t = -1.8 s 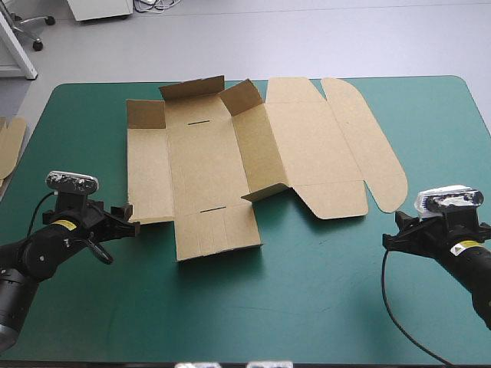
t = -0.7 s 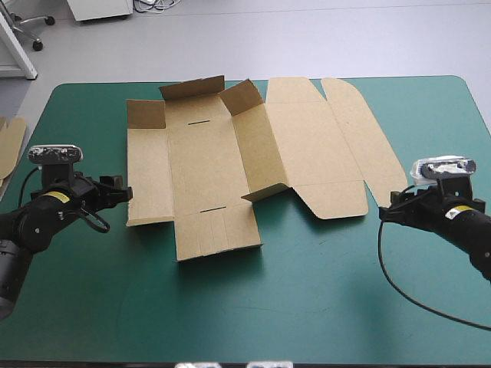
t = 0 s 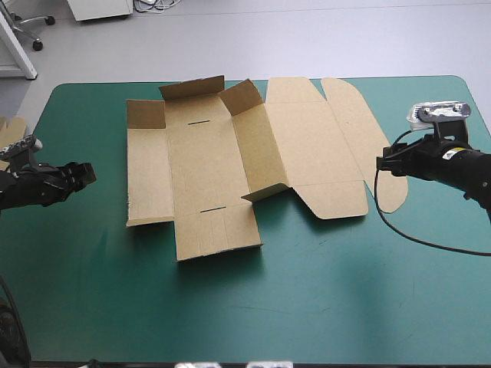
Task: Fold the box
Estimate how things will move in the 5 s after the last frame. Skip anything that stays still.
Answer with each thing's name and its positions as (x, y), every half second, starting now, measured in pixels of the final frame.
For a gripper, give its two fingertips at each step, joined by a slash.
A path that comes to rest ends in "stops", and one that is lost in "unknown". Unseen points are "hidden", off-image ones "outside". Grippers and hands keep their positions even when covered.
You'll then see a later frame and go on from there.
brown cardboard box: (262, 159) (263, 159) (263, 159) (264, 164) (265, 214) (256, 236) (244, 228) (243, 223) (254, 230) (264, 238) (261, 236)
left gripper: (94, 179)/(91, 169) (120, 174)/(115, 172) (145, 170)/(140, 174) (154, 166)/(150, 172) (166, 157)/(162, 162) (185, 151)/(183, 151) (203, 149)/(202, 139) (216, 154)/(213, 124) (227, 173)/(228, 131) (239, 190)/(242, 138) (241, 174)/(244, 136)
right gripper: (384, 151)/(387, 148) (382, 148)/(386, 144) (381, 144)/(385, 141) (381, 143)/(384, 140) (381, 143)/(384, 140) (381, 145)/(384, 142) (385, 146)/(389, 143) (401, 147)/(405, 143) (405, 150)/(409, 147) (409, 154)/(413, 150) (422, 140)/(426, 137)

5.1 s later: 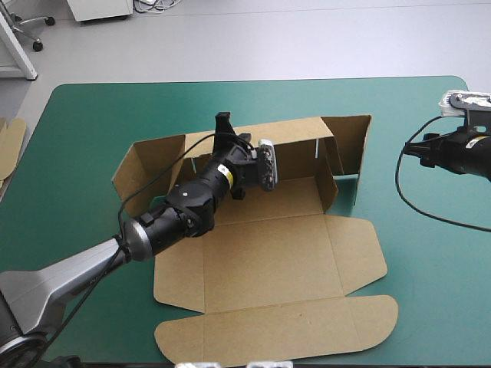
brown cardboard box: (261, 235) (264, 239) (268, 242) (272, 245) (271, 245) (271, 245) (268, 246) stops
left gripper: (242, 173)/(245, 136) (248, 167)/(251, 139) (254, 162)/(257, 143) (260, 156)/(263, 146) (260, 156)/(263, 146) (260, 156)/(263, 146) (259, 156)/(262, 146) (257, 155)/(259, 145) stops
right gripper: (423, 138)/(427, 135) (405, 141)/(408, 138) (386, 144)/(389, 140) (368, 147)/(370, 143) (359, 159)/(361, 155) (352, 173)/(354, 168) (347, 180)/(349, 174) (342, 189)/(344, 184) (339, 195)/(340, 190) (336, 197)/(336, 192) (332, 193)/(333, 188)

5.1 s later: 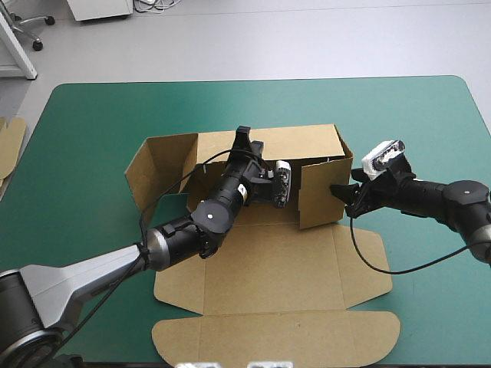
brown cardboard box: (265, 243) (270, 240) (273, 238) (267, 238) (273, 239) (278, 240) (284, 241) (285, 242) (292, 239) (299, 228) (295, 219)
left gripper: (255, 153)/(258, 143) (259, 150)/(262, 140) (261, 150)/(263, 140) (258, 148)/(260, 138) (244, 125)/(244, 113) (230, 102)/(228, 89) (213, 79)/(207, 64) (73, 74)/(59, 61) (60, 139)/(50, 137) (78, 158)/(65, 155) (81, 168)/(68, 165)
right gripper: (331, 191)/(331, 186) (321, 184)/(322, 179) (322, 174)/(334, 169) (329, 168)/(338, 166) (333, 168)/(341, 166) (336, 169)/(344, 167) (340, 169)/(347, 167) (342, 169)/(348, 167) (348, 161)/(356, 160) (352, 140)/(364, 138) (354, 136)/(364, 135)

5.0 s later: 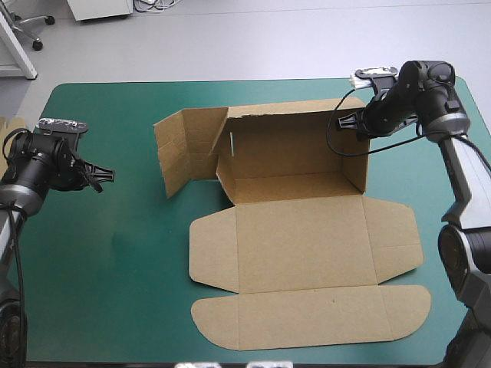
brown cardboard box: (295, 219) (294, 218) (294, 215) (294, 215) (294, 215) (293, 215) (297, 207) (303, 220) (302, 216) (307, 212) (308, 212)
right gripper: (354, 136)/(364, 135) (352, 134)/(362, 133) (342, 125)/(357, 122) (342, 138)/(355, 134) (341, 150)/(354, 146) (343, 159)/(353, 155) (350, 149)/(360, 146) (354, 157)/(364, 156) (354, 157)/(364, 155) (359, 137)/(370, 135) (370, 124)/(383, 125)

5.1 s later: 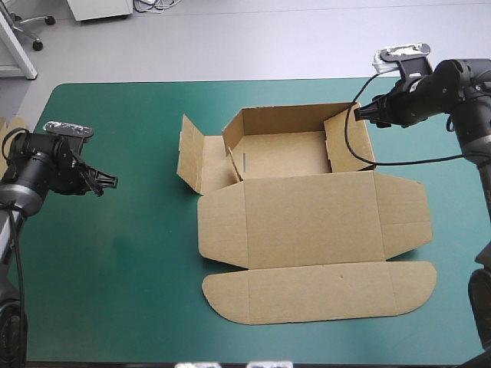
brown cardboard box: (308, 212) (308, 212) (308, 212) (308, 212) (310, 212) (288, 155) (283, 166) (304, 175) (311, 178) (309, 182) (307, 186)
left gripper: (84, 174)/(71, 171) (84, 174)/(71, 171) (84, 174)/(71, 171) (86, 172)/(73, 169) (89, 167)/(77, 164) (114, 158)/(105, 154) (155, 142)/(153, 138) (209, 119)/(208, 114) (217, 105)/(217, 100) (222, 105)/(222, 99) (228, 105)/(228, 99)
right gripper: (371, 123)/(384, 123) (363, 130)/(379, 130) (355, 137)/(373, 137) (351, 143)/(368, 142) (354, 147)/(363, 145) (363, 85)/(371, 83) (356, 90)/(364, 87) (358, 103)/(367, 100) (360, 103)/(369, 100) (357, 107)/(366, 103) (354, 110)/(363, 107)

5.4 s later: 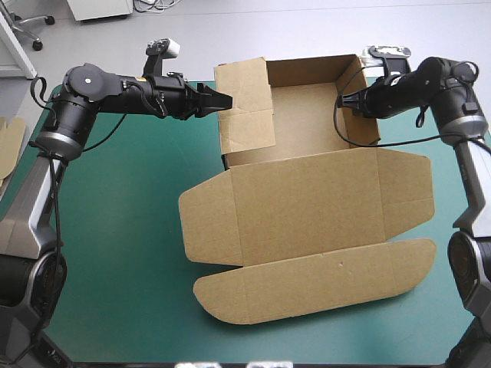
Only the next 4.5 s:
brown cardboard box: (306, 189) (293, 181) (285, 180) (278, 184) (277, 199) (275, 202) (274, 208) (272, 215) (269, 222) (269, 222)
left gripper: (232, 105)/(232, 98) (228, 115)/(228, 108) (222, 121)/(223, 114) (217, 126)/(215, 119) (215, 134)/(204, 131) (212, 138)/(199, 136) (210, 145)/(200, 143) (211, 151)/(202, 149) (211, 156)/(203, 155) (211, 156)/(203, 155)
right gripper: (352, 112)/(361, 110) (343, 110)/(352, 108) (339, 112)/(348, 109) (333, 116)/(343, 114) (329, 129)/(338, 127) (328, 134)/(337, 132) (329, 142)/(338, 141) (324, 150)/(333, 149) (320, 158)/(328, 156) (320, 158)/(328, 156)

